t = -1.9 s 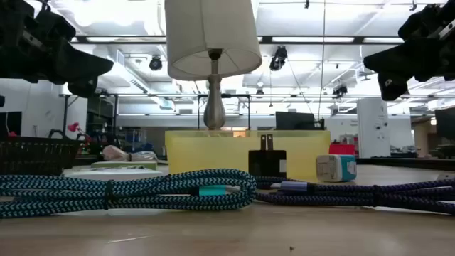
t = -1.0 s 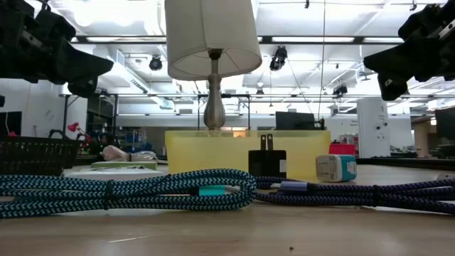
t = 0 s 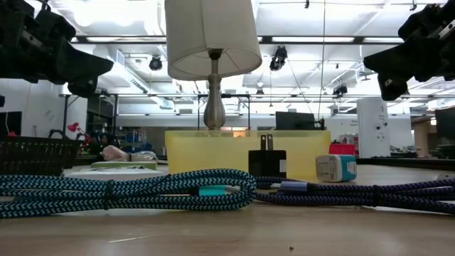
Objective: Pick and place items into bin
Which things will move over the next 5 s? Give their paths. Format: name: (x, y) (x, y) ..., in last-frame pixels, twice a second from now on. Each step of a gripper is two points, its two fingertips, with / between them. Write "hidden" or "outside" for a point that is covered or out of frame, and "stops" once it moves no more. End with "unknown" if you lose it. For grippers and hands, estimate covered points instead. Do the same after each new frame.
teal and white charger: (336, 168) (336, 168) (336, 168) (336, 168) (336, 168) (336, 168) (336, 168) (336, 168) (336, 168) (348, 168) (350, 168)
robot's left gripper: (109, 69)/(109, 69) (109, 69)/(109, 69) (109, 69)/(109, 69) (109, 66)/(109, 66) (113, 40)/(113, 40) (116, 21)/(109, 6) (113, 11)/outside (114, 13)/outside (115, 15)/outside stops
robot's right gripper: (363, 62)/(363, 63) (363, 63)/(363, 63) (363, 62)/(363, 62) (360, 60)/(360, 60) (355, 42)/(355, 43) outside/(341, 11) (325, 22)/(315, 36) (327, 66)/(308, 76) (350, 136)/(319, 141) (353, 171)/(324, 170) (364, 169)/(337, 169)

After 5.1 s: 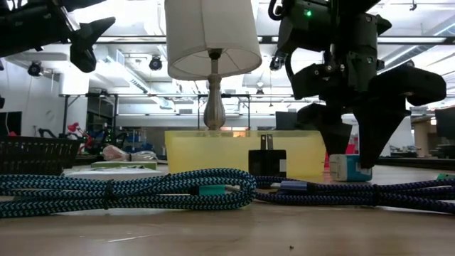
teal and white charger: (350, 168) (350, 167) (301, 95) (294, 88) (311, 126) hidden hidden hidden hidden hidden hidden
robot's right gripper: (364, 169)/(338, 169) (362, 170)/(348, 171) (308, 96)/(300, 102) (294, 91)/(296, 94) (308, 127)/(314, 129) (304, 139)/(312, 141) (302, 133)/(314, 137) (290, 77)/(294, 92) (314, 22)/(298, 44) (304, 82)/(278, 101) (268, 126)/(245, 140)

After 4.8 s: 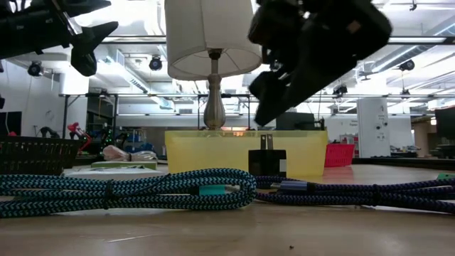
black charger: (267, 163) (267, 163) (268, 163) (273, 109) (285, 72) (315, 109) hidden hidden hidden hidden hidden
robot's right gripper: (284, 107)/(258, 124) (275, 154)/(252, 163) (280, 165)/(262, 167) (278, 99)/(266, 106) (288, 68)/(287, 71) (316, 108)/(322, 109) (312, 128)/(321, 129) (297, 109)/(307, 117) (333, 21)/(329, 49) outside/(438, 46) outside

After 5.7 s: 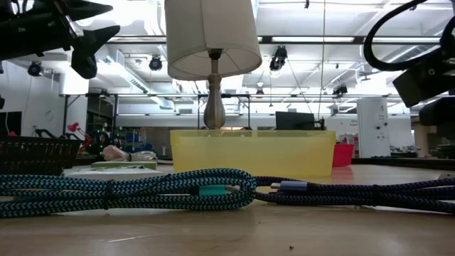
black bundled cable: hidden (327, 83) (282, 97) (264, 158) (264, 165) stops
purple braided cable: (364, 194) (364, 194) (364, 194) (364, 194) (364, 194) (364, 194) (364, 181) (344, 122) (257, 98) hidden hidden
teal braided cable: (122, 193) (122, 193) (122, 193) (122, 193) (122, 193) (122, 193) (100, 195) (11, 203) stops
robot's left gripper: (120, 27)/(114, 11) (120, 27)/(114, 11) (120, 28)/(114, 12) (120, 28)/(114, 12) (121, 29)/(115, 13) (121, 29)/(115, 13) (121, 29)/(115, 13) (121, 29)/(115, 13) (121, 28)/(115, 13) (119, 24)/(111, 7) (116, 7)/outside
robot's right gripper: outside (416, 136)/(416, 137) (273, 80)/(273, 80) (262, 96)/(270, 102) outside/(364, 20) outside/(401, 136) outside (338, 106)/(338, 106) (280, 117)/(280, 117) (258, 72)/(260, 85) outside/(255, 4)

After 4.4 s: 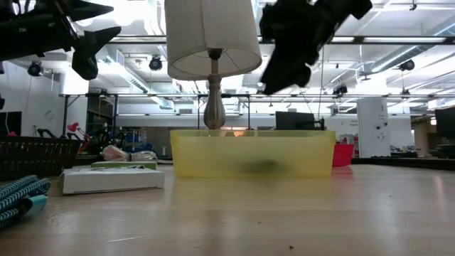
teal braided cable: (11, 203) (11, 203) (11, 203) (11, 203) (11, 203) (11, 203) (11, 203) (11, 203) (14, 204) (26, 206) (26, 206)
red braided cable: hidden hidden hidden hidden hidden hidden hidden hidden hidden (31, 67) (124, 38)
black plastic basket: (33, 158) (33, 158) (33, 158) (33, 158) (33, 158) (33, 158) (31, 157) (29, 154) (21, 157) stops
robot's left gripper: (120, 28)/(114, 12) (115, 10)/outside outside outside (42, 20)/outside outside outside outside outside outside (156, 15)/(156, 14)
robot's right gripper: (262, 84)/(264, 94) outside/(250, 15) (284, 1)/(284, 10) outside/(291, 6) (296, 16)/(295, 22) (294, 24)/(294, 29) (294, 25)/(294, 30) (294, 25)/(294, 30) (294, 25)/(294, 30) (292, 21)/(292, 26) outside/(286, 7)

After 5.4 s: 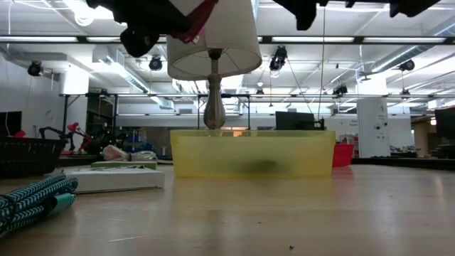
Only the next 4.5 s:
red braided cable: (198, 14) (206, 11) (218, 20) (235, 50) (252, 81) (247, 116) (225, 148) (217, 166) stops
robot's left gripper: (187, 24)/(187, 24) (198, 19)/(199, 18) (201, 15)/(201, 13) (199, 19)/(199, 14) (197, 25)/(196, 13) (197, 26)/(196, 15) (190, 14)/outside outside (97, 77)/(57, 64) (84, 140)/(24, 133)
robot's right gripper: outside outside outside (236, 21)/(236, 22) (250, 63)/(250, 63) (251, 67)/(253, 71) (267, 77)/(271, 82) (274, 82)/(277, 86) stops

